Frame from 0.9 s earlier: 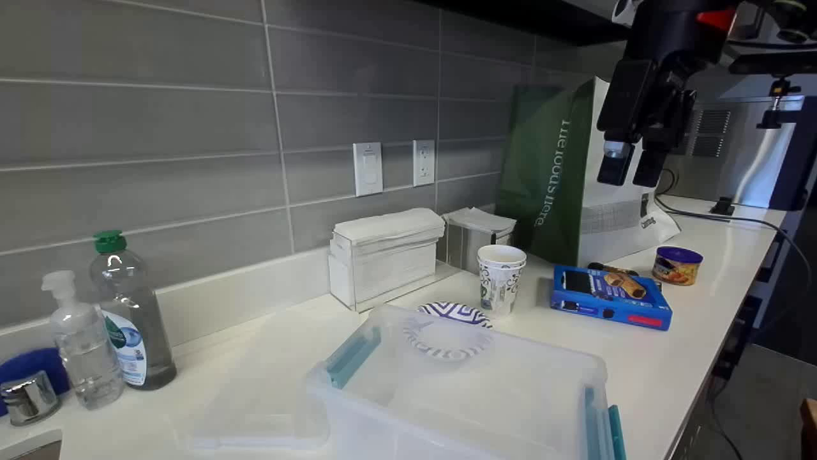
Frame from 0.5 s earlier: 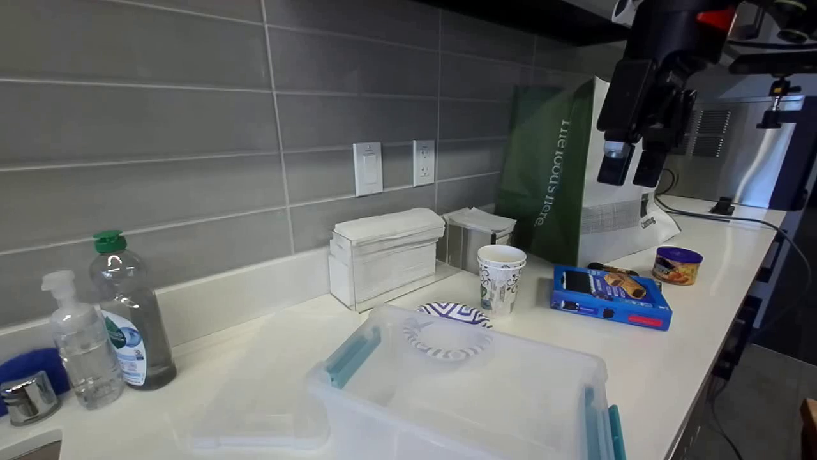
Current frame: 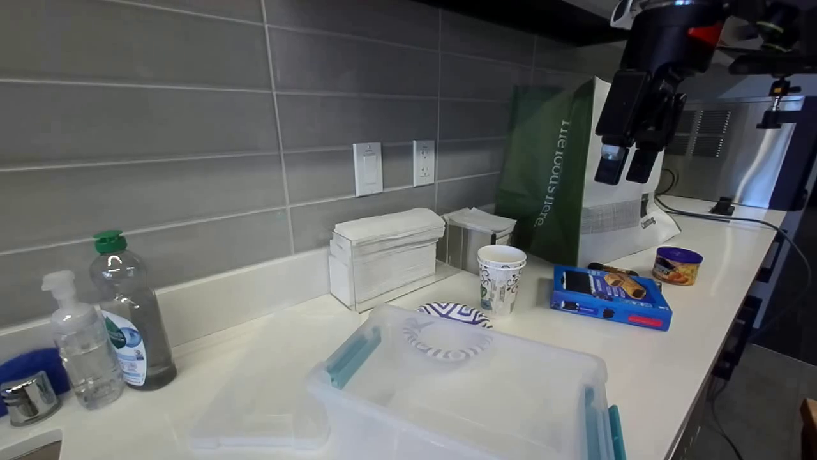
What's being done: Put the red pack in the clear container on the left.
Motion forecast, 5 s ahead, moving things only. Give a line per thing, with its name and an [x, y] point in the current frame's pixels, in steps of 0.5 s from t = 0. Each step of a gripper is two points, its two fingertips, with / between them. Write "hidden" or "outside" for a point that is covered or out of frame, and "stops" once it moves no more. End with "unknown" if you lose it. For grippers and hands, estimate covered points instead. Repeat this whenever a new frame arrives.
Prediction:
black and orange tool with white tags: [613, 272] [613, 272] [613, 272] [613, 272] [613, 272] [613, 272] [613, 272] [613, 272] [613, 269] [614, 249] [616, 228]
gripper: [634, 181]/[607, 184] [661, 184]/[652, 194] [680, 200]/[668, 210] [678, 206]/[664, 215] [648, 223]/[638, 231] [629, 235]/[623, 244] [629, 254]/[625, 261] [616, 269]/[614, 273] [612, 273]/[610, 276] [620, 236]/[619, 239] [619, 225]/[623, 227]

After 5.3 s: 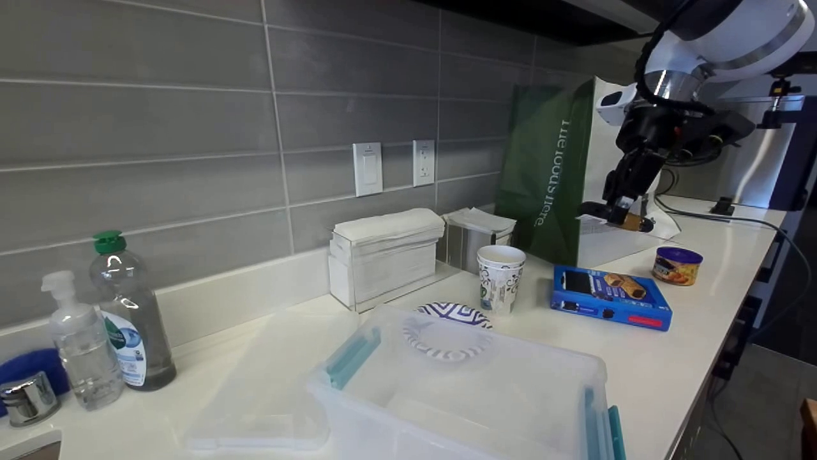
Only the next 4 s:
black and orange tool with white tags: [617, 217] [611, 217] [584, 231] [524, 264] [464, 297] [434, 382] [430, 454] stops
gripper: [609, 226]/[616, 225] [596, 228]/[605, 223] [589, 236]/[599, 231] [531, 290]/[543, 284] [445, 307]/[451, 297] [420, 340]/[424, 330] [449, 310]/[467, 289] [514, 234]/[547, 229] [582, 135]/[621, 139]

